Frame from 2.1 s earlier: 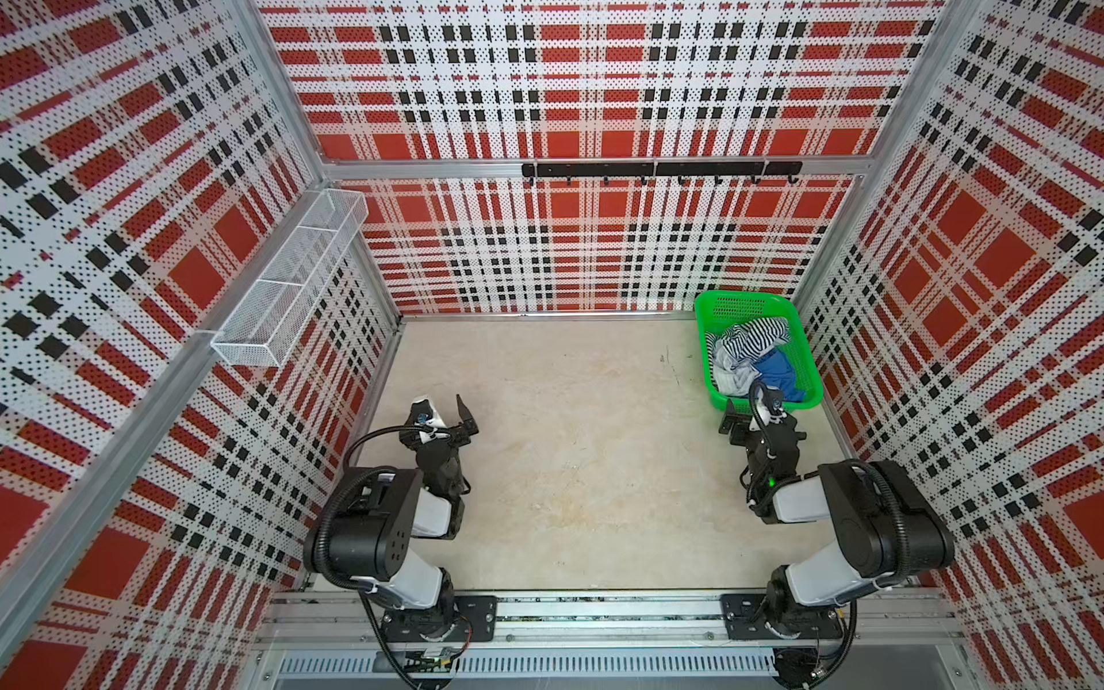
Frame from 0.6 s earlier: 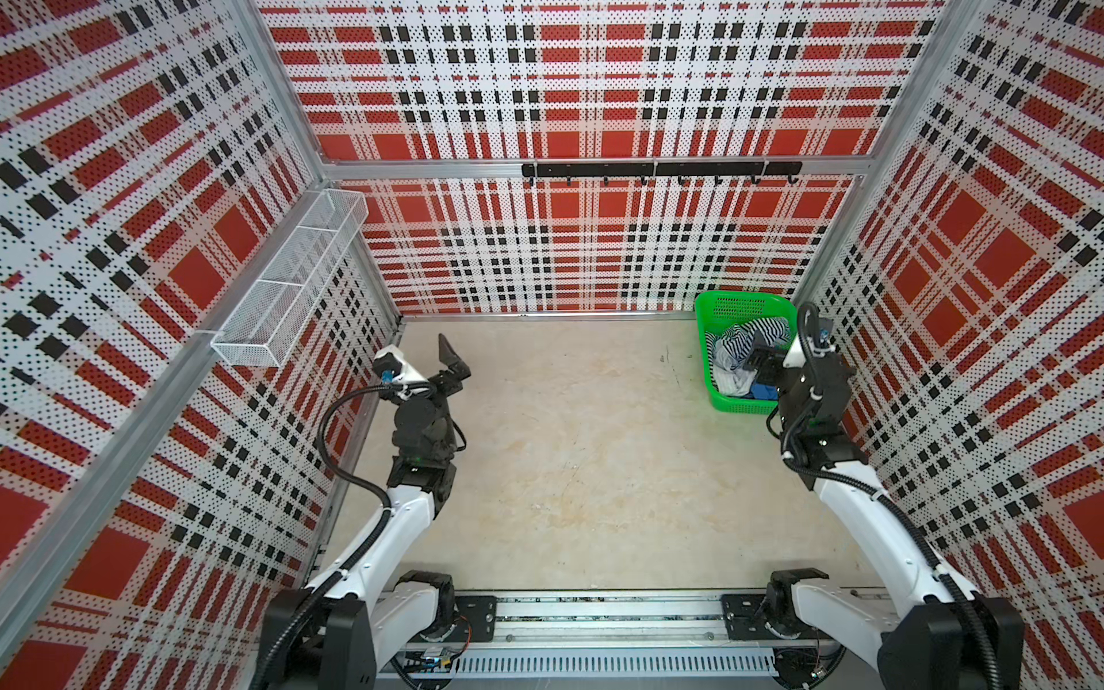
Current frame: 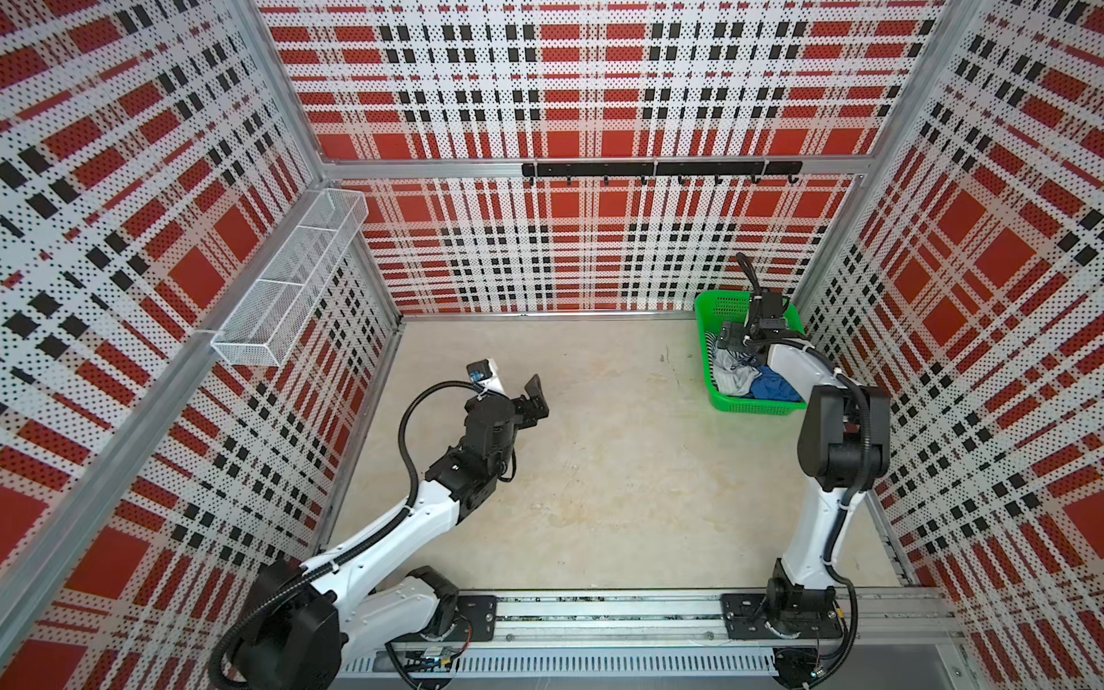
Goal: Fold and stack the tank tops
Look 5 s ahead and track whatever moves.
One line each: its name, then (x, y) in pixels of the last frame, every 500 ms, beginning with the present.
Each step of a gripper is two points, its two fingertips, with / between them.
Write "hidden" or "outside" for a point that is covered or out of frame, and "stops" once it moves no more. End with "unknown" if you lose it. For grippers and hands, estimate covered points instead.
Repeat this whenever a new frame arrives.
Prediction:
striped tank top: (740, 359) (738, 348) (730, 293) (576, 355) (580, 378) (584, 401) (586, 419) stops
robot's left gripper: (495, 389)/(536, 378) (494, 397)/(535, 386) (490, 381)/(528, 370) (447, 374)/(484, 357) (490, 412)/(525, 402) (544, 465)/(562, 459) (573, 468)/(580, 465) (569, 462)/(570, 462) (532, 451)/(533, 450) (511, 451)/(511, 450) (498, 432)/(499, 431)
robot's right gripper: (726, 334)/(766, 339) (744, 331)/(745, 331) (728, 241)/(730, 241) (616, 279)/(617, 278) (652, 368)/(679, 367) (649, 382)/(671, 382) (602, 379)/(617, 377) (614, 376)/(615, 376) (654, 426)/(654, 426) (687, 447)/(688, 447) (696, 423)/(696, 423)

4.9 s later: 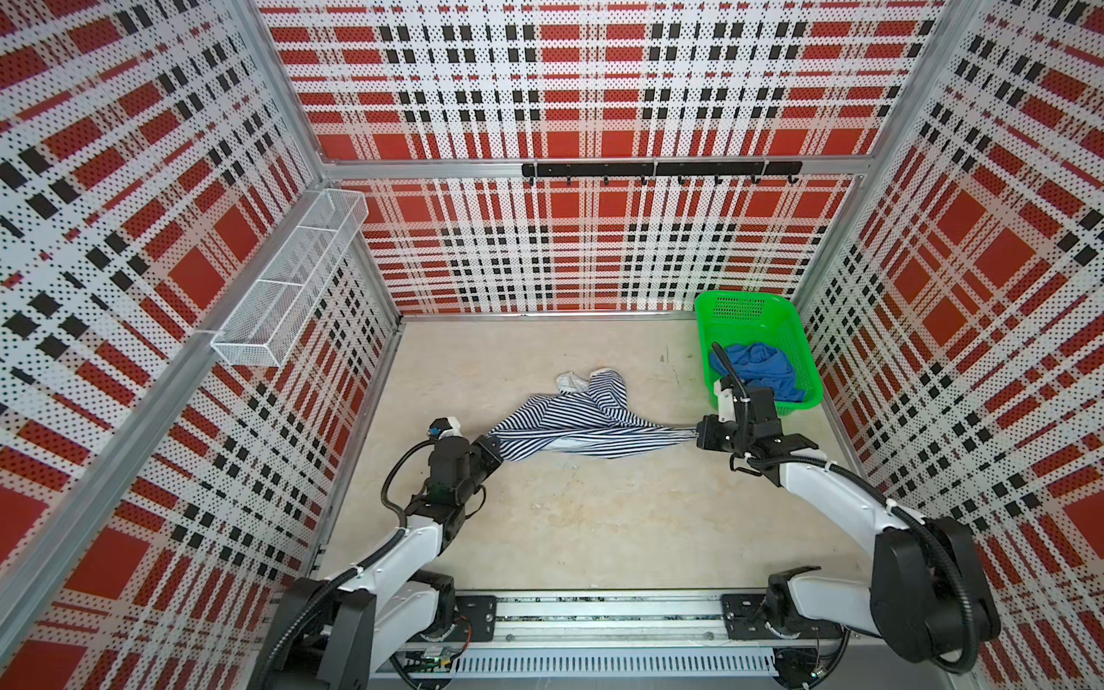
striped tank top: (588, 421) (591, 425) (595, 428) (595, 428) (595, 428) (598, 421) (600, 409) (602, 434) stops
robot's left gripper: (496, 441)/(496, 440) (516, 441)/(521, 437) (499, 450)/(524, 437) (523, 468)/(540, 457) (535, 459)/(539, 455) (527, 424)/(528, 424) (510, 393)/(510, 393) (518, 474)/(530, 466) (527, 476)/(536, 471) (528, 460)/(541, 454) (514, 467)/(525, 461)
robot's right gripper: (700, 427)/(701, 427) (692, 441)/(692, 441) (696, 447)/(697, 448) (694, 442)/(706, 447) (685, 451)/(694, 457) (695, 444)/(696, 444) (707, 381)/(707, 381) (711, 424)/(712, 424) (711, 432)/(712, 432) (708, 427)/(717, 428) (589, 448)/(598, 444)

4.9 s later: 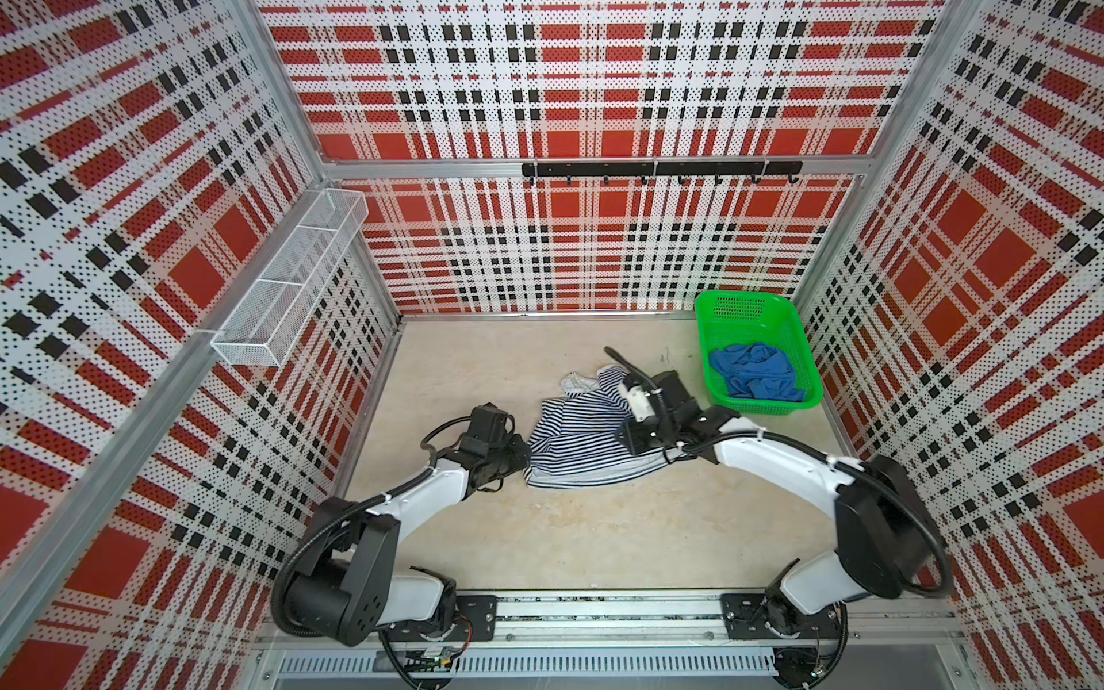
robot's left gripper: (520, 458)/(532, 452) (514, 474)/(521, 469) (524, 475)/(525, 474) (519, 482)/(519, 481) (537, 468)/(544, 462) (552, 479)/(553, 478) (539, 472)/(539, 472) (527, 481)/(534, 476) (537, 483)/(549, 478) (539, 487)/(544, 485) (532, 486)/(533, 486)
robot's right gripper: (615, 437)/(622, 434) (542, 461)/(556, 450) (549, 470)/(556, 464) (561, 463)/(562, 462) (572, 465)/(573, 465) (570, 458)/(571, 457) (576, 464)/(578, 462) (581, 459)/(587, 456) (622, 436)/(638, 433) (702, 424)/(724, 428) (699, 428)/(711, 431)

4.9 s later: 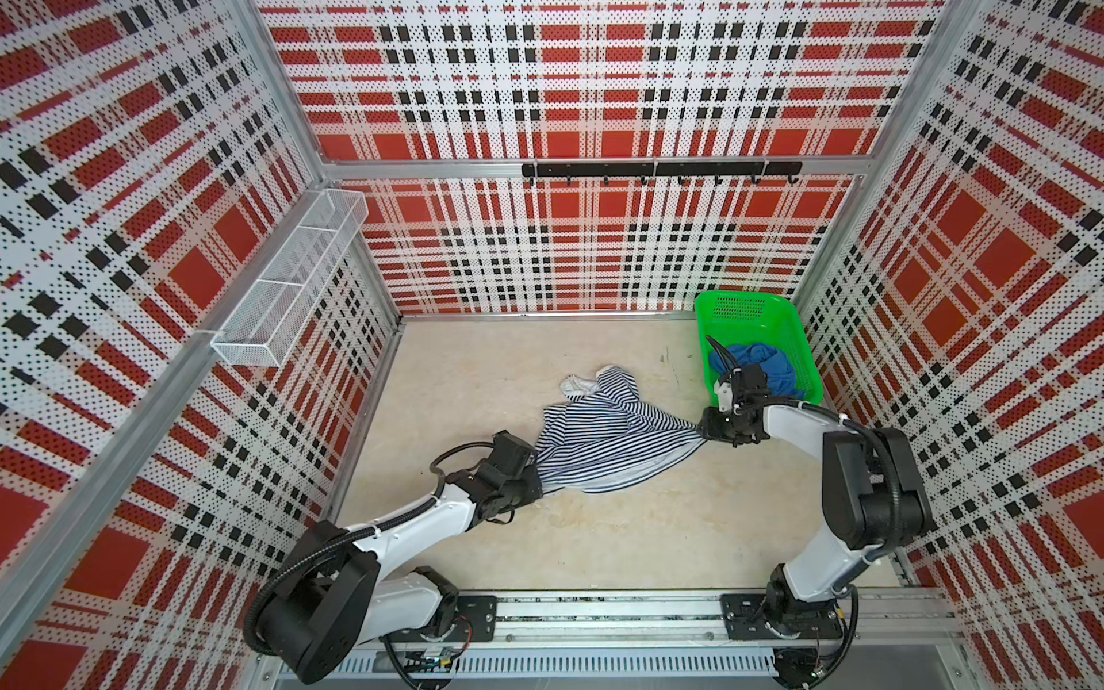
striped tank top: (611, 435) (609, 404) (594, 337) (583, 333) (576, 321) (554, 354) (546, 397) (559, 410) stops
robot's left gripper: (533, 487)/(534, 487) (524, 417)/(524, 417) (468, 271)/(469, 270) (455, 258)/(456, 258) (464, 256)/(465, 256) (397, 278)/(398, 278) (448, 301)/(449, 301) (490, 330)/(507, 326) (498, 391)/(520, 382) (507, 386)/(524, 379) (530, 350)/(555, 349)
robot's right gripper: (698, 429)/(715, 433) (707, 390)/(707, 390) (740, 281)/(741, 281) (732, 275)/(733, 276) (719, 265)/(720, 265) (747, 320)/(747, 320) (696, 347)/(696, 347) (654, 340)/(673, 343) (623, 396)/(633, 395) (618, 430)/(627, 429) (605, 435)/(621, 435)

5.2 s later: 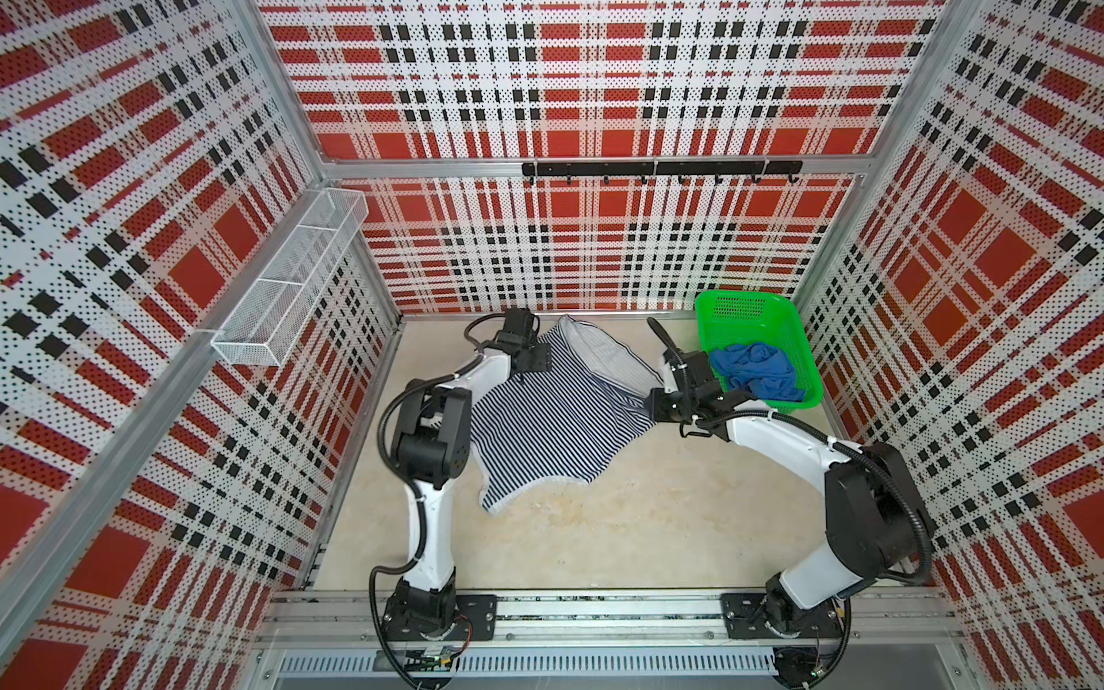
robot's left gripper: (524, 360)/(551, 359) (519, 430)/(542, 423) (495, 398)/(516, 390) (488, 382)/(513, 378) (509, 416)/(532, 412) (499, 421)/(522, 415) (494, 425)/(516, 418) (498, 431)/(521, 424) (492, 438)/(514, 430) (489, 439)/(510, 431) (528, 400)/(549, 395)
robot's right gripper: (642, 406)/(652, 407) (664, 397)/(668, 397) (662, 435)/(669, 436) (657, 449)/(670, 451) (623, 437)/(638, 434) (626, 440)/(628, 440) (654, 445)/(655, 445) (620, 390)/(644, 388) (599, 401)/(630, 394) (629, 398)/(660, 395) (619, 406)/(636, 405)

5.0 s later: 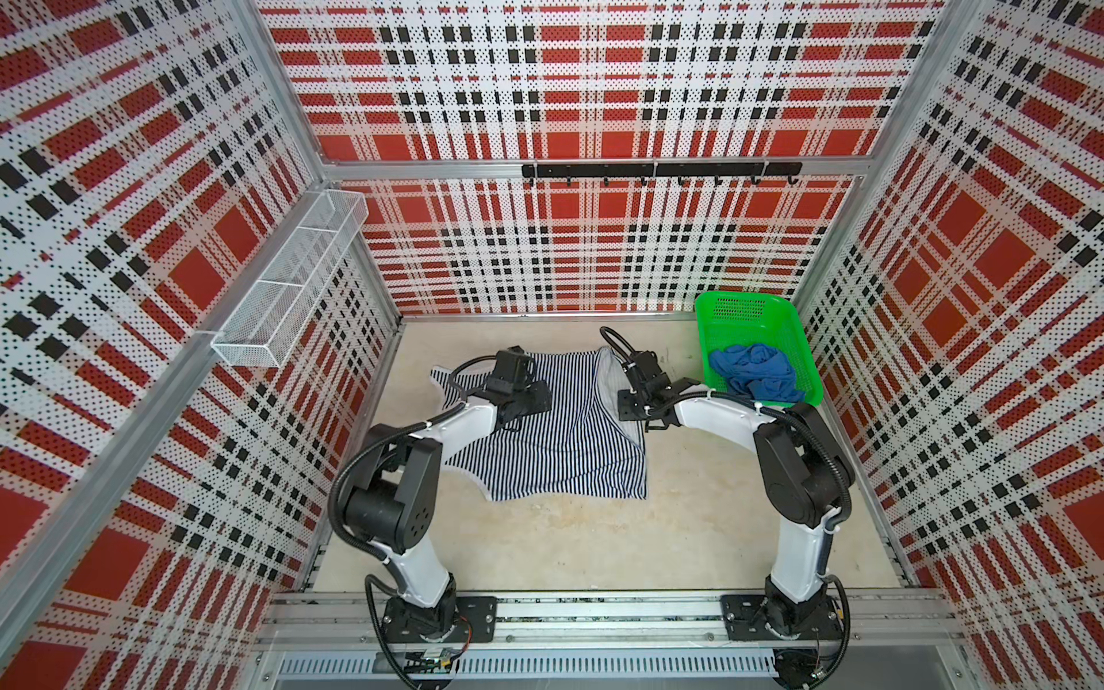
striped tank top: (545, 426) (545, 426) (552, 454) (550, 455) (549, 455) (549, 455) (549, 455) (549, 453) (550, 451) stops
robot's left gripper: (528, 400)/(549, 395) (521, 422)/(541, 416) (519, 452)/(538, 445) (510, 433)/(529, 425) (504, 424)/(523, 416) (503, 422)/(521, 414) (502, 422)/(520, 414) (499, 421)/(517, 413) (500, 420)/(517, 413) (501, 410)/(518, 402) (505, 402)/(521, 395)
robot's right gripper: (619, 406)/(637, 405) (623, 423)/(633, 423) (652, 443)/(669, 443) (605, 393)/(630, 391) (605, 395)/(610, 394) (600, 419)/(609, 417) (608, 418)/(609, 418) (645, 401)/(646, 401) (649, 389)/(657, 389) (627, 394)/(631, 394) (656, 383)/(663, 383)

